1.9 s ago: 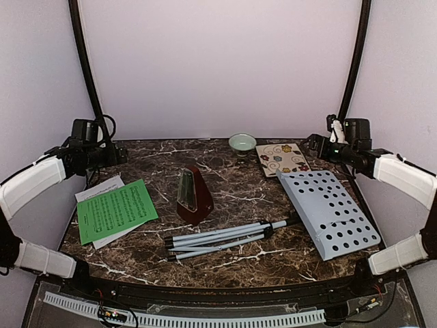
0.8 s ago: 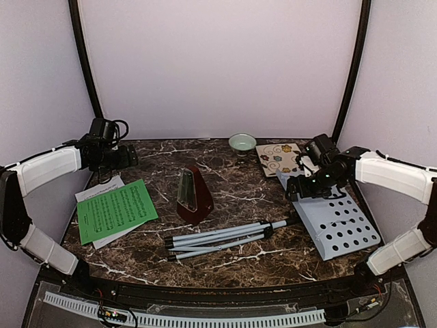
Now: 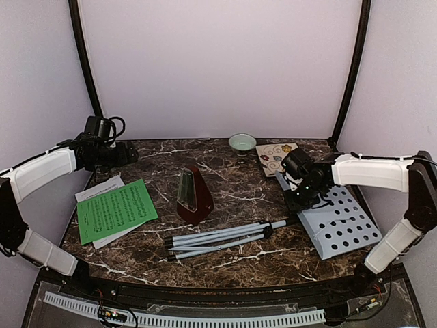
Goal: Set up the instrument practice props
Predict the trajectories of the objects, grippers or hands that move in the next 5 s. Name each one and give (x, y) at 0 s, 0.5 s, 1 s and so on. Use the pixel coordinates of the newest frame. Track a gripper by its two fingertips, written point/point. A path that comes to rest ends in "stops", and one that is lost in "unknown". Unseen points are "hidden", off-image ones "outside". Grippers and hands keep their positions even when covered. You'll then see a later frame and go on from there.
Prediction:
light blue music stand: (294, 219) (295, 215) (306, 175) (305, 132) (302, 105) (299, 86) (296, 89) (295, 92) (295, 93) (297, 92) (300, 92)
robot's left gripper: (115, 164)/(138, 155) (115, 163)/(137, 154) (115, 161)/(137, 151) (121, 143)/(141, 136) (155, 139)/(170, 146) (218, 151)/(232, 164) (246, 142)/(258, 153) (245, 140)/(256, 149) (246, 138)/(258, 145) (254, 142)/(257, 144) (259, 144)/(262, 146)
robot's right gripper: (290, 209)/(294, 208) (294, 200)/(294, 200) (296, 158)/(296, 158) (293, 115)/(293, 115) (273, 88)/(273, 88) (275, 82)/(275, 82) (269, 86)/(269, 86) (268, 89)/(268, 89) (267, 93)/(267, 93) stops

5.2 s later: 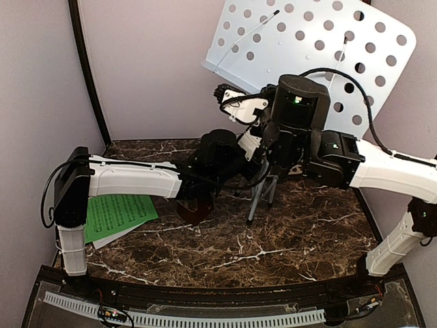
light blue music stand: (300, 92) (297, 92) (282, 93) (278, 93) (278, 93) (278, 93) (277, 93) (274, 91) (270, 89) stops
robot's left gripper: (261, 148)/(263, 150) (260, 149)/(262, 151) (254, 146)/(257, 148) (254, 146)/(257, 148) (254, 146)/(257, 148) (254, 146)/(257, 148) (254, 146)/(256, 148) (252, 145)/(255, 147) (250, 144)/(253, 145) stops
robot's right gripper: (266, 96)/(269, 88) (253, 103)/(269, 72) (228, 111)/(250, 70) (205, 183)/(229, 141) (266, 199)/(289, 180) (285, 172)/(309, 163) (276, 162)/(300, 154) (270, 162)/(293, 154) (259, 158)/(269, 152) (261, 157)/(267, 153) (259, 153)/(269, 149)

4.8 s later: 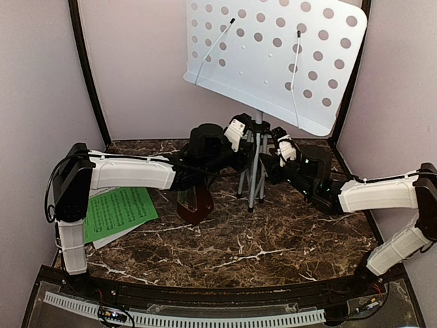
light blue music stand: (269, 90) (269, 90) (267, 90) (262, 88) (259, 87) (257, 87) (250, 83) (242, 79) (236, 77) (227, 76) (227, 76)
robot's left gripper: (248, 143)/(251, 145) (248, 143)/(250, 145) (243, 142)/(246, 144) (240, 140)/(242, 143) (238, 141)/(240, 143) (233, 137)/(235, 140) (223, 130)/(226, 133) (216, 128)/(219, 130) (214, 128)/(216, 130) (209, 128)/(212, 130) (209, 128)/(212, 130)
robot's right gripper: (260, 155)/(269, 150) (260, 153)/(266, 150) (260, 152)/(263, 150) (260, 150)/(262, 148) (258, 151)/(260, 149) (257, 147)/(259, 145) (248, 139)/(250, 137) (241, 135)/(243, 133) (237, 135)/(242, 130) (246, 135)/(260, 125) (230, 172)/(241, 166)

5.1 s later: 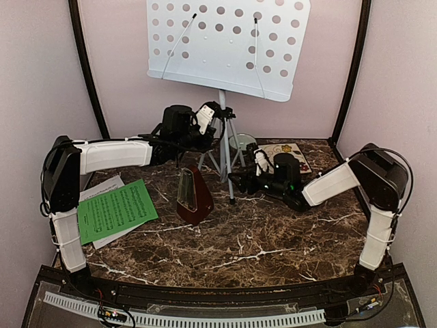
light blue music stand: (227, 76) (227, 76) (227, 76) (223, 77) (224, 82) stops
robot's left gripper: (209, 128)/(212, 130) (209, 128)/(212, 130) (207, 128)/(210, 130) (206, 131)/(208, 133) (204, 137)/(207, 139) (205, 139)/(207, 141) (205, 139)/(207, 142) (187, 138)/(196, 148) (175, 145)/(181, 154) (183, 164)/(187, 173) (182, 165)/(187, 173)
robot's right gripper: (229, 176)/(240, 170) (225, 185)/(231, 183) (224, 186)/(225, 185) (226, 191)/(228, 190) (226, 200)/(228, 199) (226, 201)/(228, 200) (233, 182)/(242, 176) (241, 166)/(253, 158) (244, 161)/(255, 152) (243, 173)/(251, 164) (240, 164)/(247, 156)

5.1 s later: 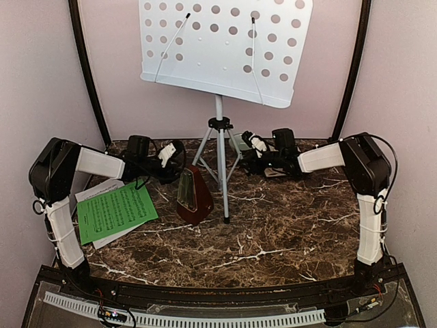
robot's left gripper: (181, 165)/(186, 173) (178, 160)/(183, 167) (178, 142)/(184, 149) (196, 140)/(201, 148) (203, 141)/(207, 148) (204, 143)/(206, 146) (206, 145)/(208, 148) (208, 147)/(209, 150) (202, 148)/(204, 151) (198, 150)/(199, 153) (196, 147)/(199, 154)
robot's right gripper: (240, 163)/(247, 155) (239, 155)/(248, 145) (242, 149)/(255, 140) (227, 196)/(239, 188) (224, 197)/(233, 194) (231, 197)/(234, 196) (240, 201)/(243, 200) (246, 204)/(248, 203) (251, 202)/(253, 201) (247, 206)/(249, 205) (246, 207)/(248, 205)

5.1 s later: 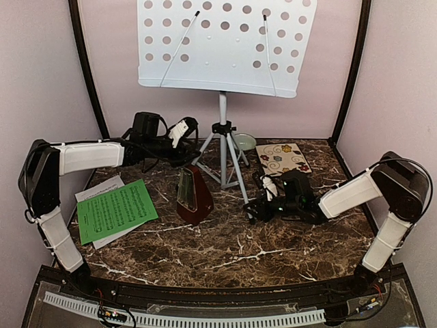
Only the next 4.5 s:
green sheet music: (116, 212) (116, 212) (116, 212) (116, 212) (119, 214) (129, 220) (149, 238) (174, 259) (180, 259) (183, 258)
white sheet music: (110, 211) (110, 211) (110, 211) (110, 211) (113, 213) (123, 221) (144, 239) (170, 260) (177, 259) (181, 259)
robot's left gripper: (193, 145)/(198, 153) (190, 134)/(198, 146) (164, 143)/(177, 153) (147, 161)/(163, 163) (127, 193)/(145, 191) (136, 211)/(152, 211) (167, 242)/(181, 246) (190, 248)/(203, 254) (174, 252)/(188, 258) (186, 251)/(198, 257)
robot's right gripper: (244, 208)/(249, 205) (240, 197)/(253, 188) (239, 190)/(255, 179) (228, 189)/(244, 179) (227, 189)/(243, 179) (227, 190)/(243, 179) (228, 193)/(245, 180) (229, 194)/(246, 181) (227, 203)/(240, 194) (209, 225)/(219, 220)

